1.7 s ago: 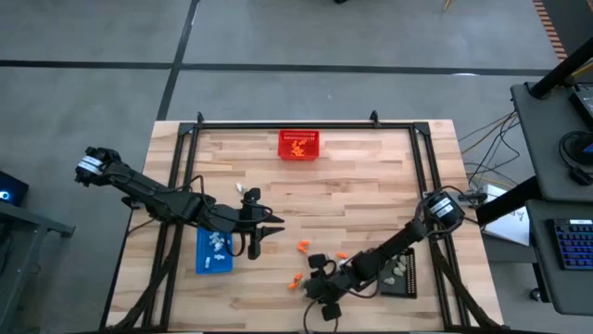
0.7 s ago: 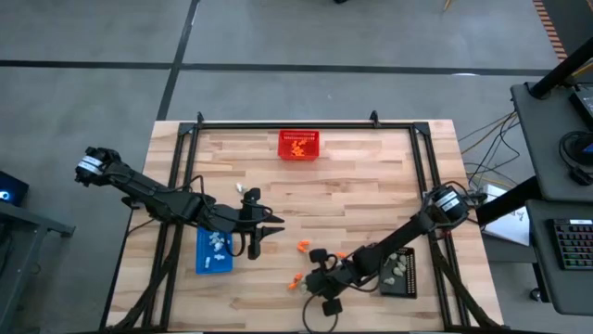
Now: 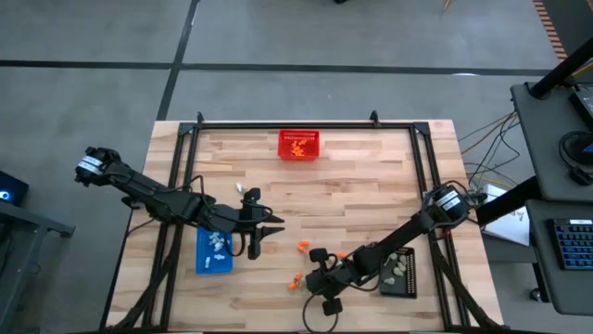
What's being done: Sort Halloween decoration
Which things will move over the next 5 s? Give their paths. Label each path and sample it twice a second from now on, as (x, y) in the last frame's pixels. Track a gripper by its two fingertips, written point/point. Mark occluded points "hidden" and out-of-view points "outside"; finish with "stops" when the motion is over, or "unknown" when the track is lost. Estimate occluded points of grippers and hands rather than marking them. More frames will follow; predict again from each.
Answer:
robot's right gripper: (307, 286)/(307, 286) (306, 296)/(305, 294) (306, 306)/(302, 294) (306, 304)/(303, 293) (304, 305)/(301, 295) (304, 302)/(302, 295) (306, 301)/(304, 296) (329, 284)/(328, 278) (385, 259)/(384, 253) (394, 268)/(394, 263) (396, 265)/(397, 258)

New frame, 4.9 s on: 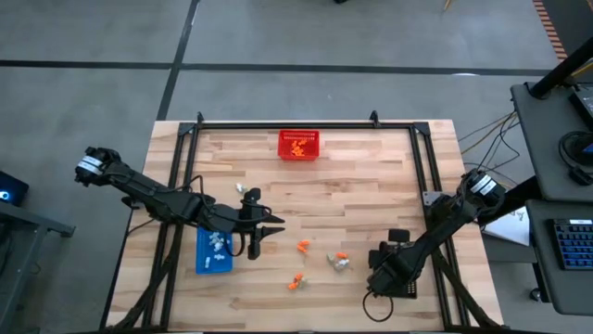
robot's left gripper: (285, 222)/(285, 228) (285, 223)/(285, 228) (283, 224)/(284, 228) (285, 230)/(287, 234) (277, 244)/(280, 248) (256, 241)/(260, 245) (253, 242)/(257, 245) (251, 240)/(256, 246) (251, 240)/(256, 246) (253, 242)/(257, 246) (257, 244)/(257, 245)
robot's right gripper: (396, 265)/(397, 259) (394, 268)/(395, 260) (363, 252)/(364, 244) (343, 244)/(344, 237) (340, 242)/(341, 236) stops

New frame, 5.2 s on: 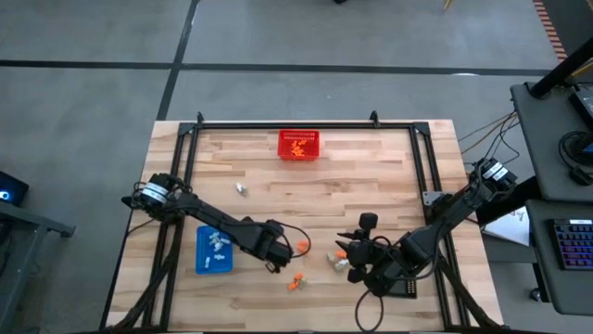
robot's left gripper: (263, 245)/(264, 246) (269, 242)/(269, 242) (247, 239)/(247, 239) (218, 238)/(218, 238) (214, 241)/(214, 241) (213, 241)/(214, 242) (212, 241)/(216, 244) (225, 235)/(228, 239) (237, 213)/(239, 218) (257, 202)/(257, 207) (270, 210)/(270, 215)
robot's right gripper: (337, 240)/(338, 234) (337, 239)/(338, 234) (336, 240)/(338, 234) (336, 240)/(337, 234) (335, 239)/(337, 234) (335, 239)/(337, 234) (335, 240)/(337, 234) (333, 238)/(334, 233) (329, 232)/(330, 227) (311, 223)/(312, 218) (308, 225)/(308, 219)

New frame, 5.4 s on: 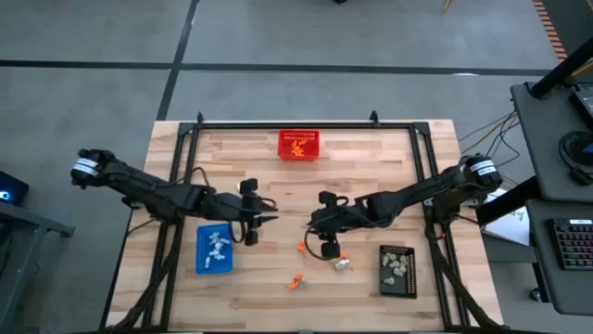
small orange decoration: (304, 243) (304, 243) (304, 243) (304, 243) (304, 243) (304, 243) hidden hidden hidden (301, 144) (302, 147)
robot's left gripper: (278, 211)/(278, 216) (280, 198)/(281, 203) stops
robot's right gripper: (308, 231)/(308, 225) (308, 236)/(308, 231) (308, 246)/(308, 239) (305, 248)/(305, 236) (305, 245)/(305, 236) (305, 242)/(305, 238) (305, 235)/(305, 234) (303, 196)/(303, 195) (299, 142)/(299, 142) (293, 135)/(293, 134) (298, 140)/(299, 137)

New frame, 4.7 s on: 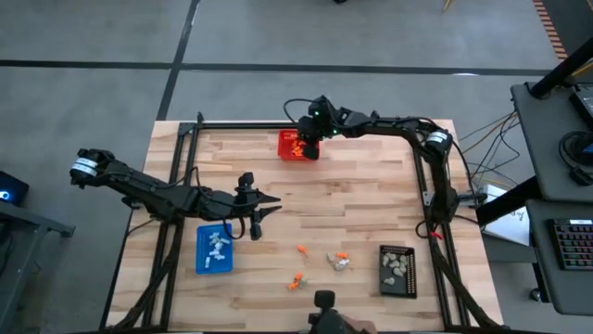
robot's left gripper: (281, 200)/(282, 205) (281, 200)/(282, 205) (281, 200)/(282, 205) (281, 200)/(282, 205) (281, 200)/(282, 205) (287, 211)/(288, 216) (301, 234)/(301, 239) (306, 241)/(305, 247) (303, 243)/(301, 253) (302, 246)/(301, 251) (305, 245)/(305, 245)
robot's right gripper: (297, 137)/(297, 137) (298, 141)/(299, 135) (306, 154)/(308, 148) (314, 199)/(314, 193) (332, 238)/(332, 232) (349, 250)/(349, 246) (341, 251)/(340, 247) (327, 258)/(327, 255) (321, 259)/(320, 255) (321, 258)/(320, 254) (313, 260)/(312, 257)

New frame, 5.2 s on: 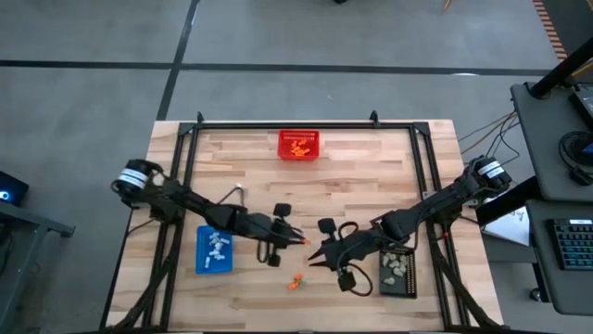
small orange decoration: (305, 241) (297, 230) (294, 223) (294, 221) (294, 221) (295, 212) (300, 178) (306, 149) stops
robot's left gripper: (305, 242)/(305, 242) (296, 231)/(296, 231) (296, 223)/(296, 223) (294, 222)/(294, 222) (294, 222)/(294, 222) (295, 215)/(295, 224) (291, 206)/(294, 218) (282, 198)/(285, 211) (273, 191)/(277, 203) (271, 188)/(276, 199) (264, 189)/(269, 201)
robot's right gripper: (310, 263)/(309, 260) (298, 240)/(297, 237) (294, 230)/(294, 221) (293, 226)/(293, 216) (293, 222)/(293, 221) (292, 215)/(292, 214) (296, 176)/(296, 175) (306, 142)/(307, 142) (305, 143)/(306, 141) (305, 143)/(306, 140) (307, 151)/(308, 148)

